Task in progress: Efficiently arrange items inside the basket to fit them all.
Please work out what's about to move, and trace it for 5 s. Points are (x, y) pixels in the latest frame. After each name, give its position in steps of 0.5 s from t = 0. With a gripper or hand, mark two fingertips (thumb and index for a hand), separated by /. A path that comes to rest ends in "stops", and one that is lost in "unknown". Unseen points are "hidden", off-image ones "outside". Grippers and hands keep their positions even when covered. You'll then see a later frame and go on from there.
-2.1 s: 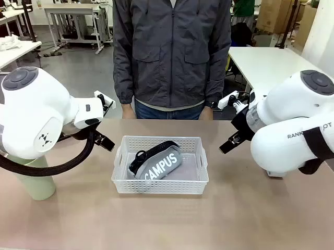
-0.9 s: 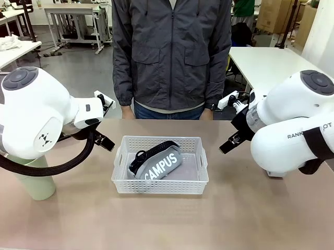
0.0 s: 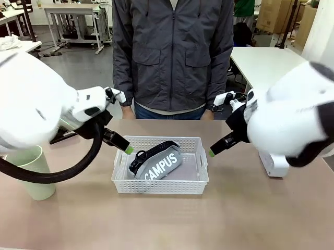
gray CAMPUS pencil pouch: (156, 162) (156, 162) (156, 162) (164, 162) (178, 161) (188, 160) stops
hand on the left: (136, 128)/(130, 134) (144, 138)/(129, 148) (152, 149)/(128, 161) (164, 156)/(141, 168) (177, 162)/(162, 171) (184, 154)/(177, 161) (161, 110)/(160, 116) (139, 125)/(135, 131) (134, 127)/(130, 134) (136, 127)/(133, 134) (144, 125)/(141, 132)
hand on the right: (200, 129)/(205, 135) (183, 133)/(188, 141) (166, 136)/(171, 147) (165, 140)/(171, 150) (175, 144)/(183, 152) (186, 139)/(193, 145) (198, 111)/(197, 118) (204, 126)/(207, 133) (201, 129)/(205, 136) (202, 128)/(205, 135) (205, 126)/(208, 133)
robot's left gripper: (128, 151)/(111, 142) (84, 122)/(81, 128) outside outside outside stops
robot's right gripper: (229, 144)/(212, 153) (253, 120)/(247, 107) outside outside outside outside outside outside (312, 130)/(286, 121) (305, 126)/(278, 123) (308, 132)/(280, 129)

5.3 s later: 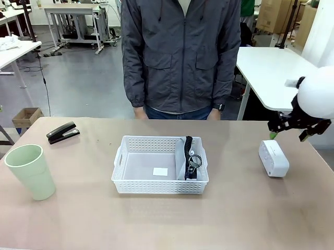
white power strip: (273, 158) (273, 158) (273, 158) (273, 158) (273, 158) (273, 156) (273, 153) (276, 135) (292, 133) (292, 131) (246, 121)
robot's right gripper: (300, 140)/(272, 137) (289, 148)/(263, 145) (283, 162)/(258, 160) (284, 161)/(259, 159) (277, 161)/(263, 160) (272, 162)/(267, 161) (277, 161)/(263, 159) (276, 137)/(262, 137) (295, 135)/(280, 137) (290, 132)/(276, 135) (255, 116)/(242, 120)

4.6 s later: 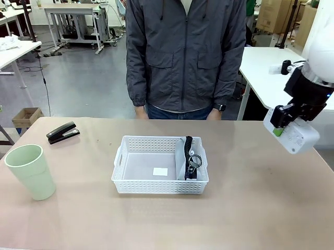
white power strip: (291, 130) (235, 119) (172, 131) (150, 156) (154, 161) (156, 162) (155, 164) (155, 164) (157, 163) (160, 163) (163, 162)
hand on the left: (148, 124)/(145, 132) (149, 124)/(145, 132) (149, 124)/(146, 132) outside (149, 124)/(146, 132) (149, 124)/(146, 132) (149, 124)/(146, 132) (150, 124)/(147, 131) (152, 129)/(150, 138) (156, 138)/(154, 150) (159, 147)/(158, 161)
hand on the right: (206, 126)/(210, 133) outside (207, 126)/(211, 133) (207, 126)/(211, 133) (208, 126)/(211, 133) (208, 126)/(211, 133) (208, 126)/(211, 133) (206, 126)/(210, 133) (193, 129)/(197, 139) (173, 134)/(177, 149) (152, 140)/(157, 159)
robot's right gripper: (290, 132)/(276, 134) (240, 115)/(227, 120) (171, 129)/(160, 137) (149, 157)/(139, 164) (154, 162)/(145, 169) (158, 162)/(149, 169) (159, 159)/(147, 169) (158, 150)/(144, 162) (206, 112)/(190, 116) (273, 131)/(263, 119) (295, 141)/(289, 122)

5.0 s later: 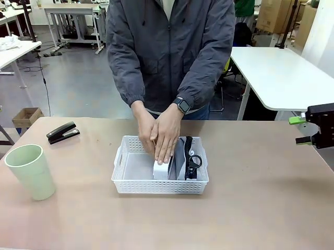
white power strip: (163, 162) (172, 162) stops
hand on the left: (159, 147)/(158, 161) (163, 152)/(163, 167) (154, 111)/(148, 115) (138, 120)/(134, 126) (127, 127)/(124, 134) (131, 125)/(128, 132) (134, 124)/(130, 131) (140, 124)/(137, 131) (156, 124)/(152, 132) (153, 124)/(149, 132) (146, 125)/(142, 132)
hand on the right: (152, 140)/(157, 159) (158, 140)/(165, 162) (176, 97)/(173, 109) (187, 112)/(187, 122) (195, 125)/(199, 132) (194, 125)/(198, 132) (195, 126)/(199, 133) (202, 126)/(206, 133) (217, 128)/(220, 135) (217, 129)/(220, 136) (209, 129)/(212, 135)
robot's left gripper: outside outside outside outside outside outside (37, 99)/(22, 104) (45, 123)/(32, 115) (47, 113)/(32, 113) (54, 110)/(37, 111) (53, 116)/(35, 115)

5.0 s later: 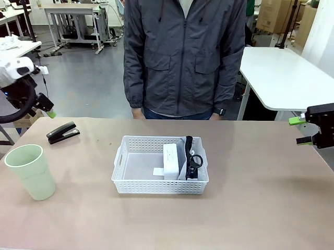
black stapler: (63, 133) (63, 133) (63, 133) (63, 133) (63, 133) (63, 133) (63, 133) (64, 131) (65, 129) (61, 125) (37, 104)
robot's left gripper: (53, 116)/(35, 115) (58, 122)/(40, 118) (56, 129)/(49, 118) (54, 135)/(53, 122) (64, 136)/(61, 124) (64, 140)/(62, 128) (65, 140)/(64, 131) (65, 137)/(65, 131) (66, 135)/(65, 131) (66, 135)/(66, 131) (41, 108)/(39, 105)

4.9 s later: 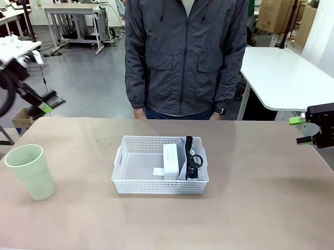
black stapler: (45, 105) (3, 101) (1, 103) (2, 106) (42, 114) (92, 139) (136, 155) (145, 158) (145, 161) (145, 169) (146, 170)
robot's left gripper: (50, 112)/(49, 108) (6, 108)/(6, 105) outside outside (48, 124)/(48, 118) (97, 154)/(100, 147) (138, 165)/(139, 158) (148, 165)/(149, 158) (146, 170)/(146, 162) (144, 173)/(145, 158) (145, 171)/(146, 153)

